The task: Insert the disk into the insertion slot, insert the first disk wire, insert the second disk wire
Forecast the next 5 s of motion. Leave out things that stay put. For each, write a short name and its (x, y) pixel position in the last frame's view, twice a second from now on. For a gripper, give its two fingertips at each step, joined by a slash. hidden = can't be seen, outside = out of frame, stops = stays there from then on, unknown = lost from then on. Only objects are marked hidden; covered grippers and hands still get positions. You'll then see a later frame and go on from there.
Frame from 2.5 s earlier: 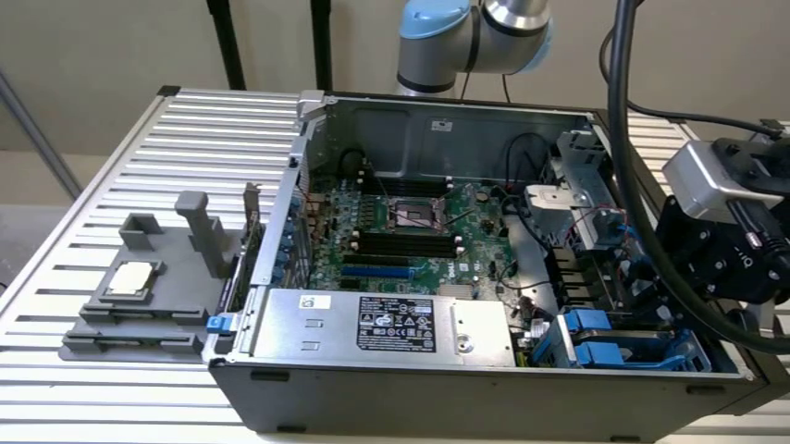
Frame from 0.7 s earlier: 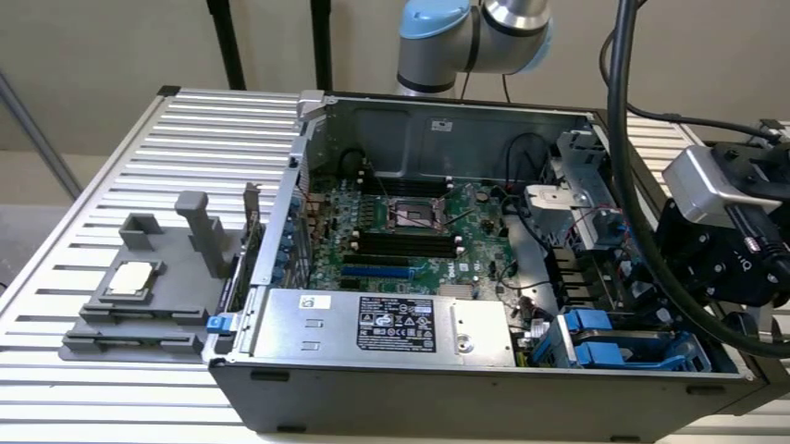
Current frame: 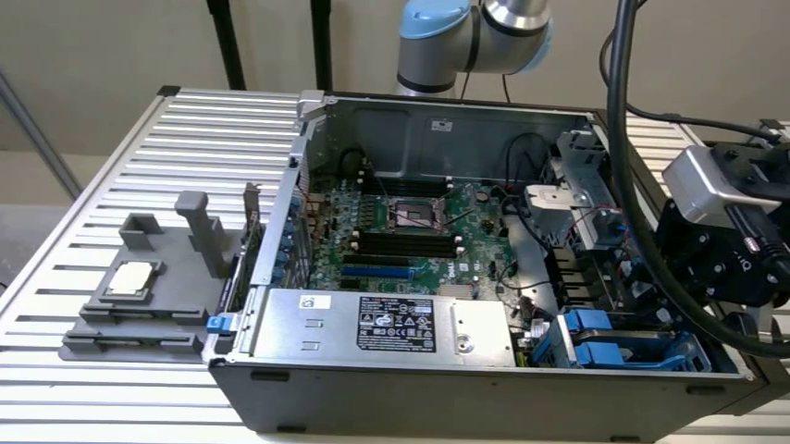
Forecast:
gripper: (651, 311)/(654, 318) (652, 303)/(658, 319) (656, 296)/(662, 311) (640, 296)/(647, 312) (622, 296)/(628, 312) (616, 296)/(621, 312) (615, 296)/(621, 312) (615, 296)/(621, 312) (615, 296)/(621, 312) (618, 292)/(624, 308) (630, 277)/(637, 293)

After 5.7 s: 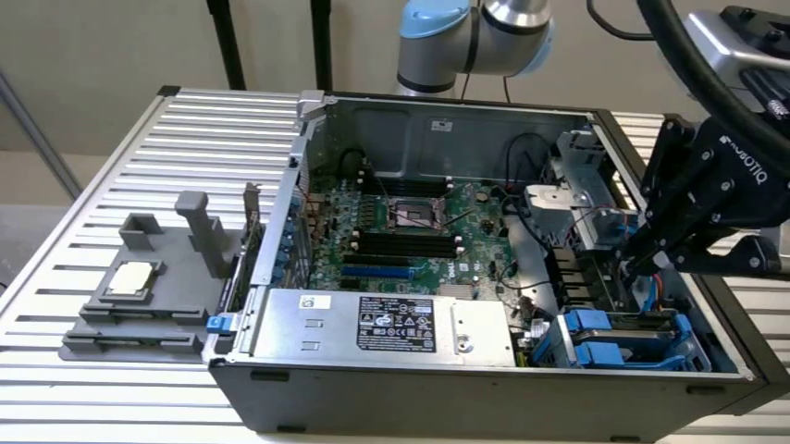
gripper: (638, 252)/(645, 267) (637, 240)/(644, 255) (644, 234)/(652, 250) (648, 229)/(660, 250) (650, 226)/(663, 247) (652, 231)/(665, 251) (650, 234)/(663, 254) (649, 236)/(662, 256) (648, 238)/(661, 257) (649, 240)/(661, 258) (653, 246)/(661, 258)

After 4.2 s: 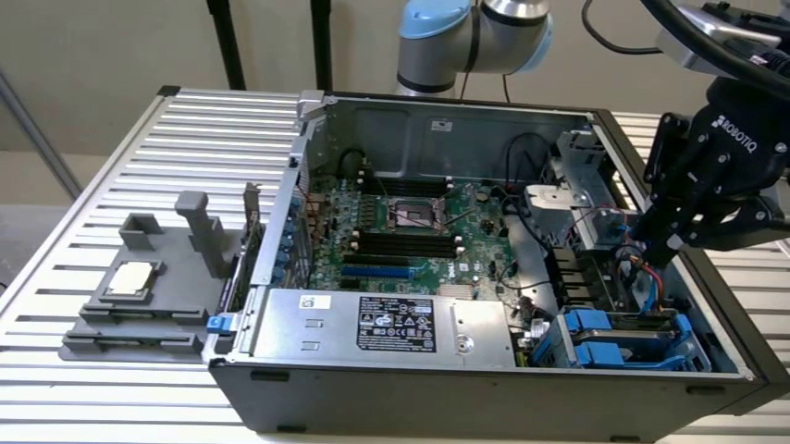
disk power cable with black connector: (642, 269) (642, 269) (642, 269) (642, 269) (642, 269) (642, 269) (642, 269) (641, 272) (641, 277) (641, 284) (641, 292)
gripper: (648, 238)/(661, 258) (651, 243)/(660, 257) (654, 248)/(662, 260) (655, 253)/(663, 264) (656, 258)/(663, 267) (658, 261)/(662, 267) (658, 262)/(662, 267) (650, 265)/(654, 270) (645, 268)/(649, 274) (645, 278)/(649, 284) (647, 292)/(651, 298)

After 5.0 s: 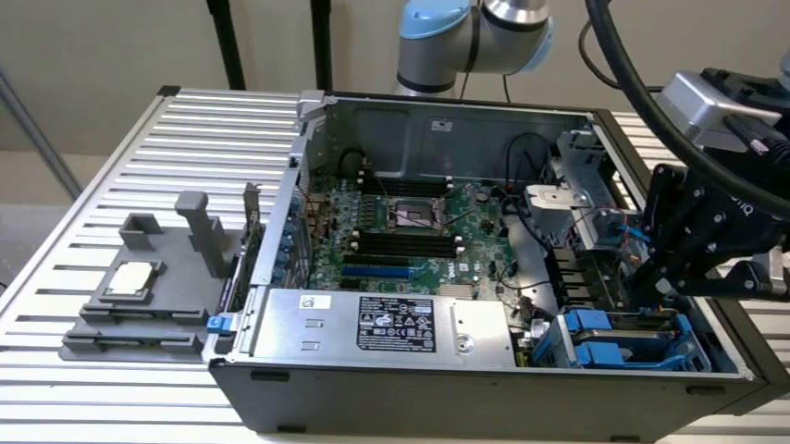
gripper: (647, 292)/(651, 298) (647, 302)/(651, 309) (645, 305)/(649, 312) (643, 305)/(646, 312) stops

